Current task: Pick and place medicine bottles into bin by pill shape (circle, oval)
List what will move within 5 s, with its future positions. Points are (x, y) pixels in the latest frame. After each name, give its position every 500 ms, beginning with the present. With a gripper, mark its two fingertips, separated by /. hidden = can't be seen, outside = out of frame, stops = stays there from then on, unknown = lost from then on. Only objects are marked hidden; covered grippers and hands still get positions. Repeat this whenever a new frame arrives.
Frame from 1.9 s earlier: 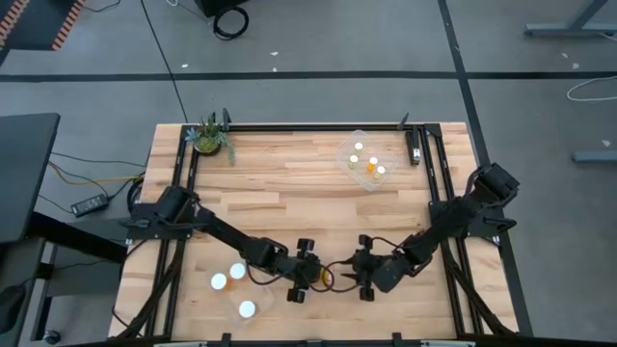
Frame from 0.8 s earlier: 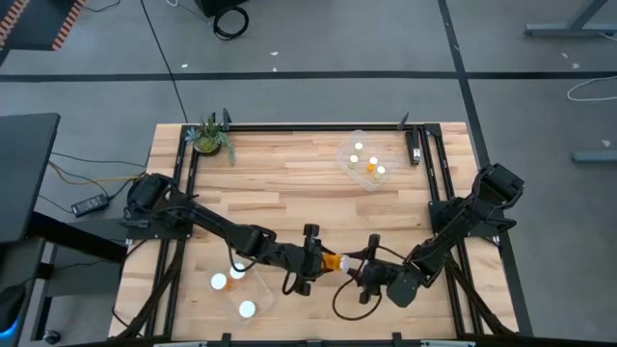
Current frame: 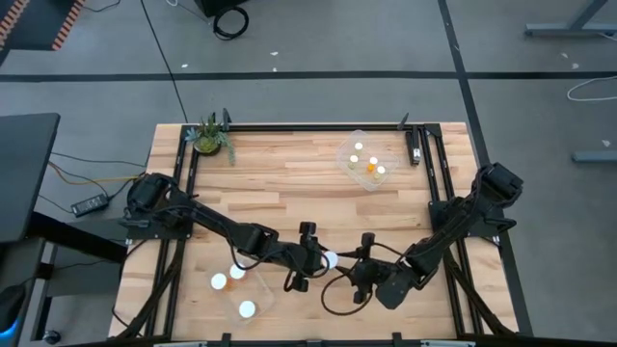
orange pill bottle with white cap: (329, 259) (325, 258) (320, 259) (296, 267) (271, 275) (247, 283) (252, 284) stops
robot's left gripper: (329, 250)/(328, 264) (328, 250)/(327, 264) (325, 252)/(323, 265) (294, 268)/(292, 281) (265, 277)/(263, 291) (246, 280)/(246, 294) (249, 280)/(248, 294) (251, 280)/(249, 297) (250, 281)/(248, 297) (250, 280)/(248, 293) (268, 268)/(267, 275)

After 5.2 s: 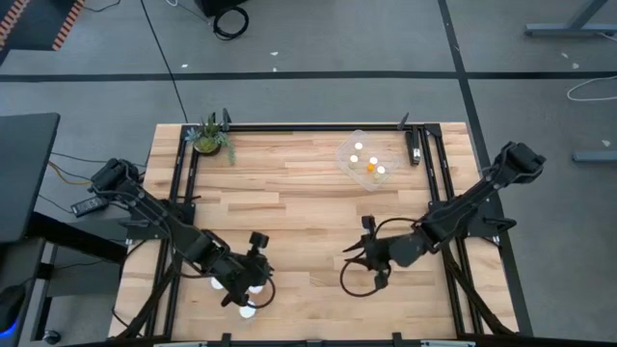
robot's left gripper: (273, 270)/(272, 274) (272, 276)/(272, 276) (267, 246)/(267, 246) (260, 236)/(260, 237) (253, 224)/(253, 225) (251, 220)/(251, 220) (241, 202)/(241, 202) (237, 184)/(237, 184) (229, 177)/(229, 178) (240, 191)/(240, 192) (246, 202)/(246, 202)
robot's right gripper: (345, 259)/(343, 252) (343, 254)/(342, 250) (360, 227)/(360, 224) (370, 212)/(369, 209) (382, 199)/(381, 197) (383, 196)/(382, 194) (393, 182)/(392, 179) (399, 171)/(399, 168) (405, 166)/(405, 166) (393, 174)/(393, 174) (386, 182)/(386, 182)

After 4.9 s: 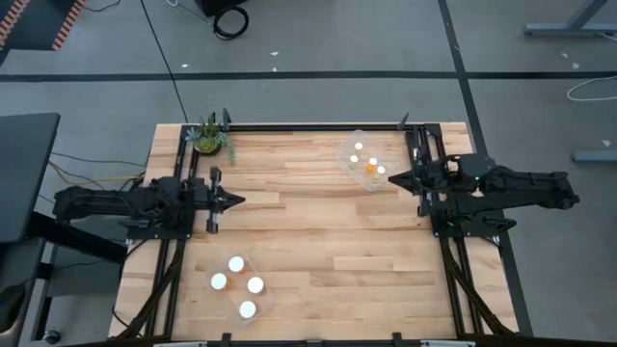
robot's left gripper: (245, 199)/(245, 199) (248, 205)/(248, 205) (248, 206)/(248, 206) (248, 207)/(248, 208) (248, 212)/(247, 213) stops
robot's right gripper: (387, 180)/(387, 180) (384, 189)/(384, 189) (382, 193)/(382, 193) (381, 187)/(381, 187) stops

